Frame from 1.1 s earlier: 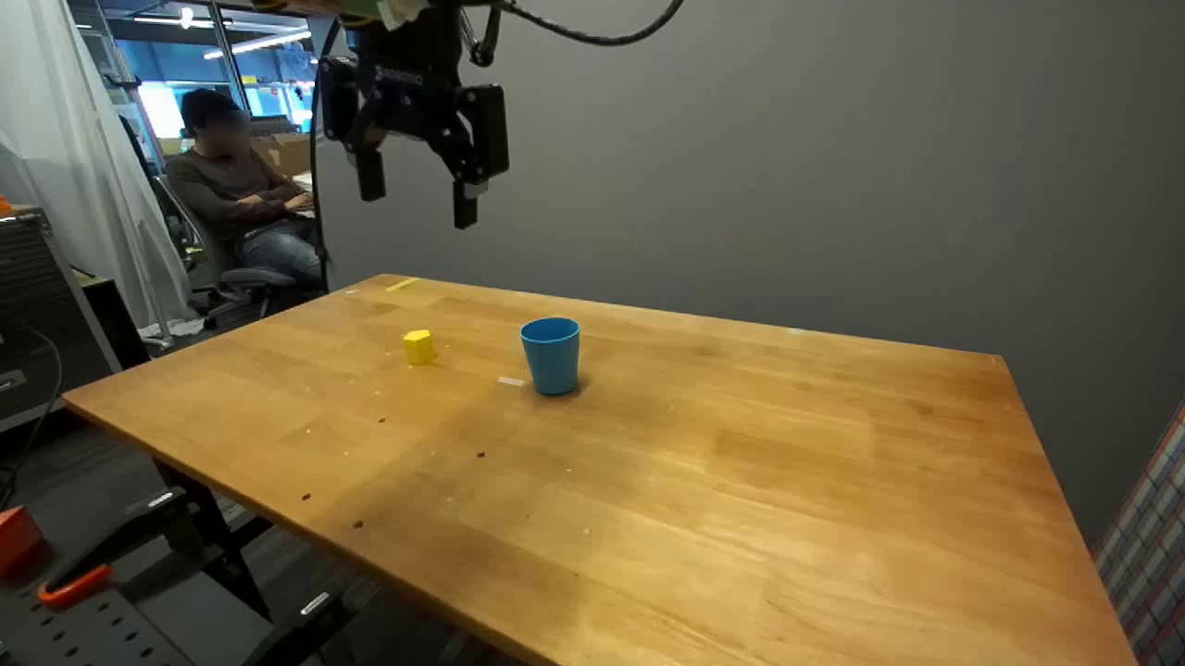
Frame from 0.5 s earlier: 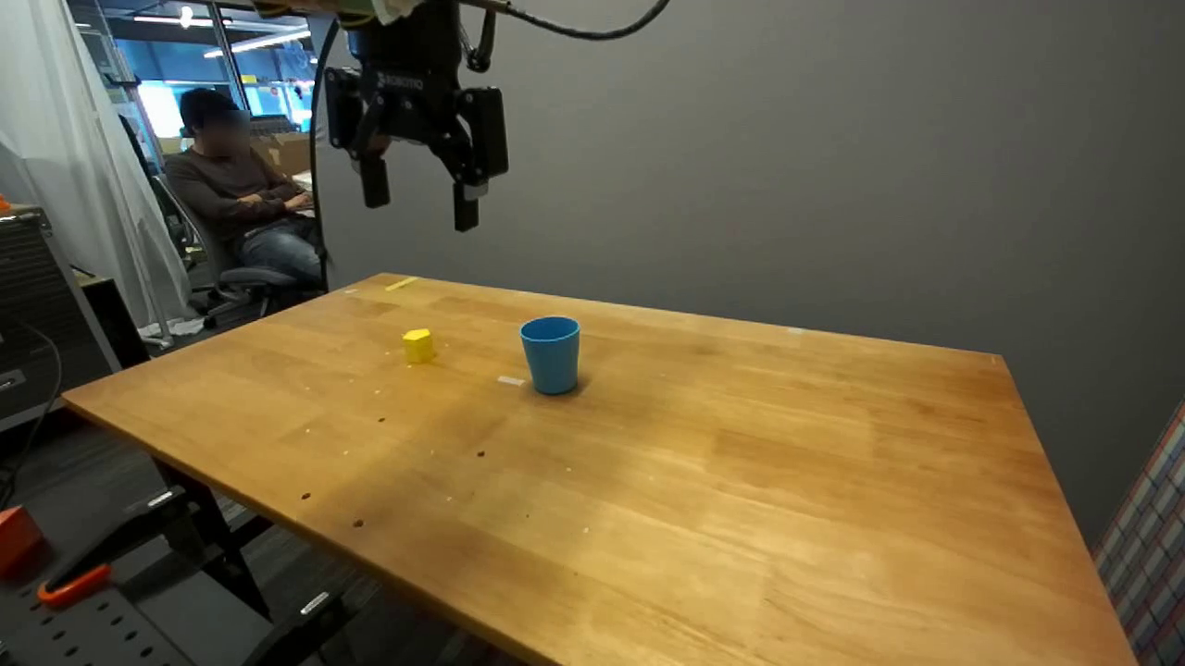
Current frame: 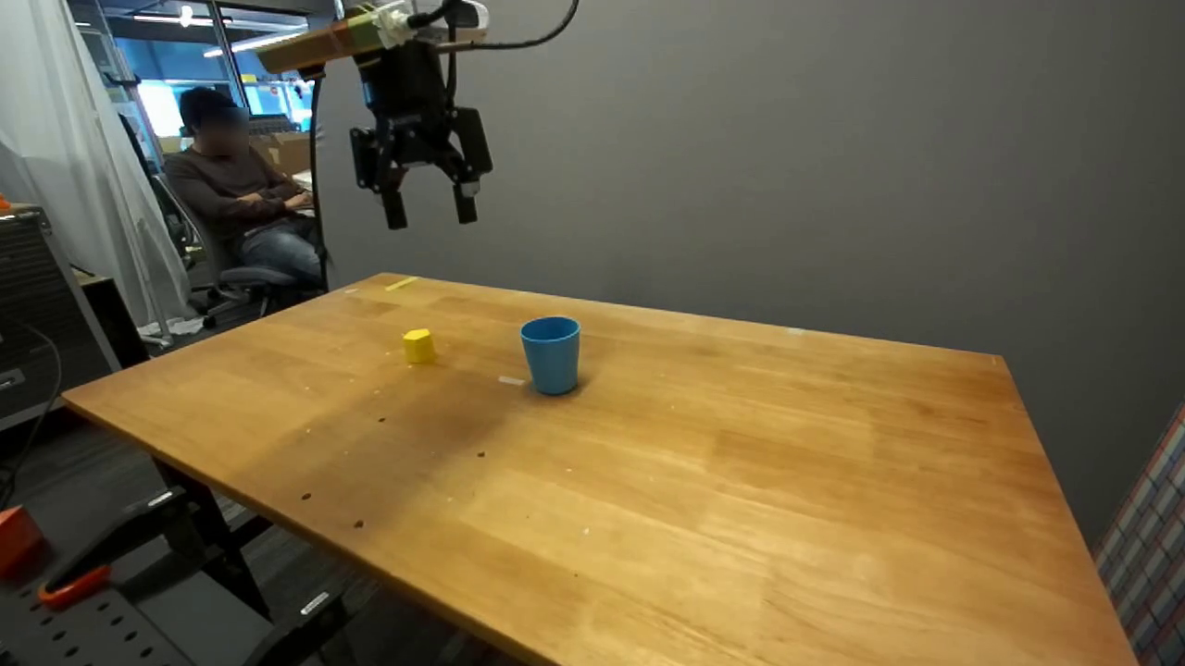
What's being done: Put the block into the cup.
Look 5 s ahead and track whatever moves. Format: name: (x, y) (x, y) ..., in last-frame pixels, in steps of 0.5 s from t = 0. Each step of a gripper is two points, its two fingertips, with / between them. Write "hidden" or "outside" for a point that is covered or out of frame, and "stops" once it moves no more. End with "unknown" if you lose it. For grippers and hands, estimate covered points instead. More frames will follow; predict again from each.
yellow block: (418, 346) (418, 346) (418, 346) (417, 347) (414, 347) (433, 332) (482, 300) (536, 269) (552, 302) hidden hidden
gripper: (468, 223)/(403, 230) (487, 283)/(429, 287) (469, 312)/(414, 307) (444, 323)/(391, 316) (431, 345)/(382, 341) (439, 351)/(416, 349) (500, 288)/(481, 287) (547, 274)/(533, 273) (560, 312)/(547, 308) (566, 314)/(546, 306) (548, 234)/(510, 228)

